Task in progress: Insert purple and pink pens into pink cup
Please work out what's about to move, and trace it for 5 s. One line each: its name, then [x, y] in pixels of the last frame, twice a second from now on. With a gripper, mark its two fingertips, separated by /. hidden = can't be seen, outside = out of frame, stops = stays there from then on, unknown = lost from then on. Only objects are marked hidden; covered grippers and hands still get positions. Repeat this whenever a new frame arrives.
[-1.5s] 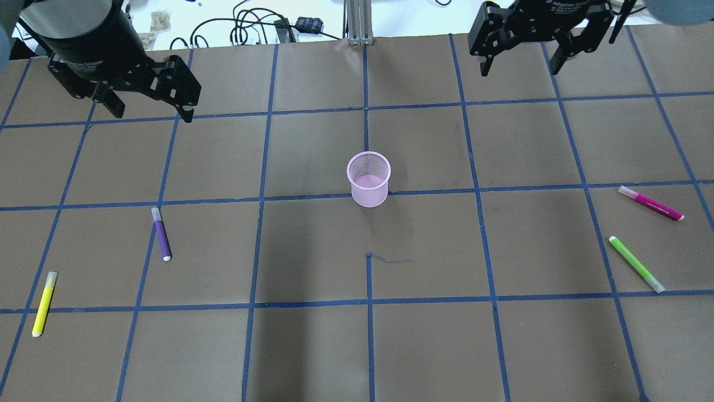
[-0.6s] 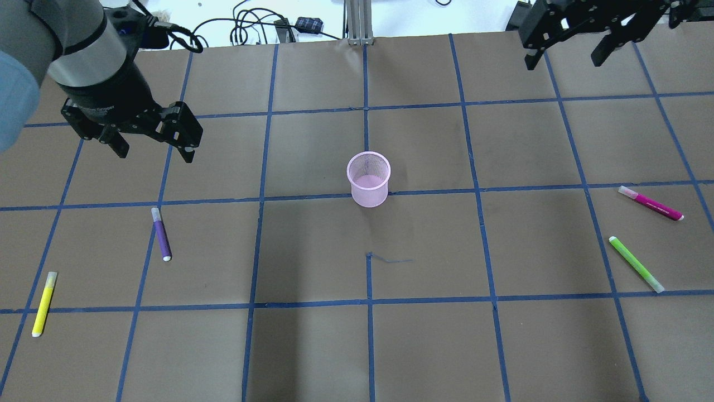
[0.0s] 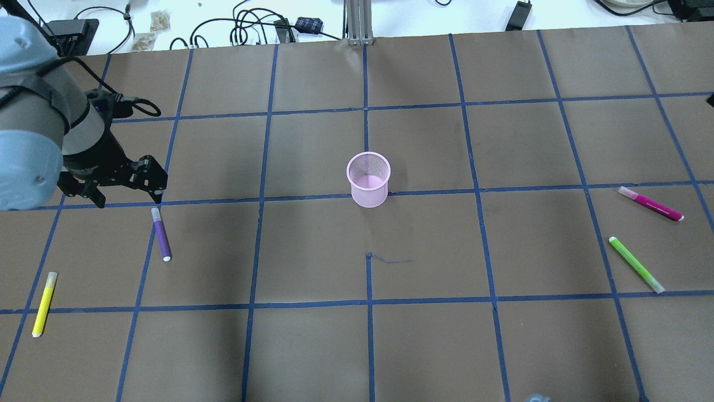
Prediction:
purple pen: [162, 233] [162, 233] [162, 233] [162, 233] [162, 233] [162, 233] [160, 231] [159, 227] [157, 218] [155, 210] [149, 200]
pink pen: [650, 203] [650, 203] [650, 203] [650, 203] [650, 203] [650, 203] [653, 197] [653, 175] [571, 146] [490, 116] [426, 125]
robot's left gripper: [106, 203]/[158, 199] [116, 230]/[160, 221] [130, 255]/[172, 240] [138, 262]/[177, 243] [143, 262]/[179, 245] [157, 257]/[174, 250] [163, 250]/[170, 247] [160, 245]/[167, 242] [159, 236]/[165, 233] [157, 227]/[164, 224] [151, 219]/[158, 216]
robot's right gripper: [711, 102]/outside outside [712, 199]/outside [682, 215]/[690, 184] [674, 222]/[681, 192] [672, 217]/[676, 200] [675, 209]/[677, 203] [686, 175]/[689, 169] [621, 135]/[626, 129] [505, 124]/[512, 120] [431, 136]/[439, 132]

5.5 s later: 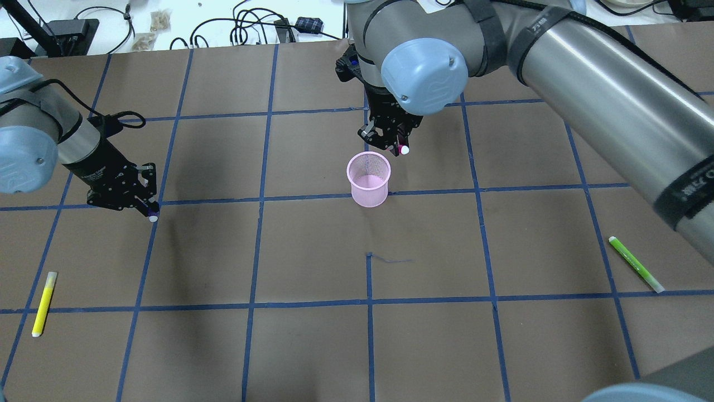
purple pen: [150, 195] [150, 195] [159, 193] [175, 186] [240, 151] [318, 125] [355, 129] [364, 143] [367, 154] [370, 164] [371, 173]
pink pen: [392, 143] [383, 158] [372, 175] stops
robot's left gripper: [150, 214]/[157, 210] [150, 213]/[157, 209] [161, 210]/[167, 207] [173, 203]/[179, 200] [243, 166]/[248, 160] [329, 131]/[332, 123] [369, 130]/[370, 120] [378, 149]/[379, 141] [378, 158]/[379, 150] [376, 165]/[377, 156] [367, 172]/[373, 145]
robot's right gripper: [397, 153]/[405, 148] [389, 170]/[396, 164] [385, 178]/[397, 169] [377, 146]/[416, 120] [441, 108]/[489, 88] [480, 117]/[536, 104] [495, 121]/[553, 109] [507, 124]/[567, 111] [505, 125]/[564, 112] [494, 121]/[553, 114] [493, 124]/[553, 119]

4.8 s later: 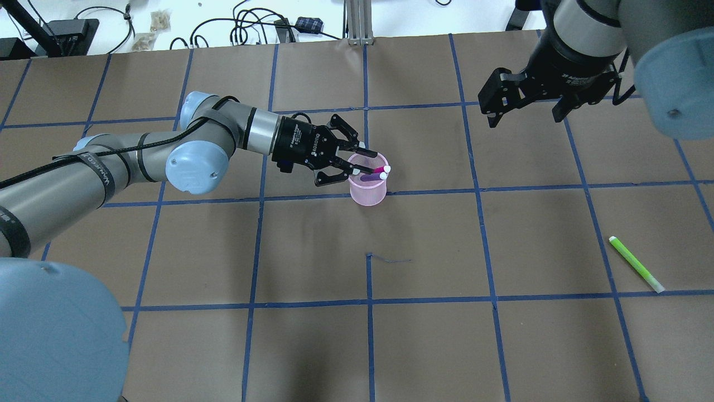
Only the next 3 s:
robot's left gripper: [373, 171]/[376, 155] [330, 149]/[339, 108] [274, 115]/[286, 71] [205, 115]/[237, 82] [178, 121]/[232, 108] [158, 117]/[216, 116] [155, 122]/[212, 119]

